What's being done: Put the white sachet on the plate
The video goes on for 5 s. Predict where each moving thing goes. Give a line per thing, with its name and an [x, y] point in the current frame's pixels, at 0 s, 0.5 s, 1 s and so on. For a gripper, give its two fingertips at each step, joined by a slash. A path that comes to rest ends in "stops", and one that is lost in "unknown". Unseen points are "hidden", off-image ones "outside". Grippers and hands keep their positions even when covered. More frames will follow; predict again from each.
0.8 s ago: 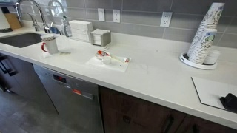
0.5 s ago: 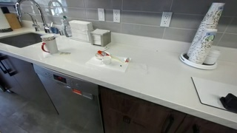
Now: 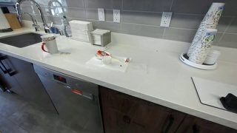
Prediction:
gripper: outside [16, 25]/[25, 21] [28, 28]/[39, 24] [42, 38]/[51, 33] [42, 38]/[51, 33] [52, 41]/[58, 34] [55, 48]/[60, 42] [58, 54]/[63, 48] [60, 55]/[65, 50] [63, 55]/[68, 50] [65, 56]/[68, 52]

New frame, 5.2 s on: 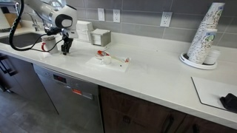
white sachet: [65, 53] [66, 53] [77, 49] [87, 47] [92, 51] [97, 54] [98, 55] stops
gripper: [65, 55]/[68, 53] [67, 54]/[67, 54] [77, 48]/[77, 48] [91, 48]/[91, 48] [95, 53]/[95, 53] [97, 55]/[97, 55] [98, 55]/[98, 55] [98, 55]/[99, 55] [96, 54]/[102, 51] [87, 48]/[98, 43] [72, 39]/[84, 34]

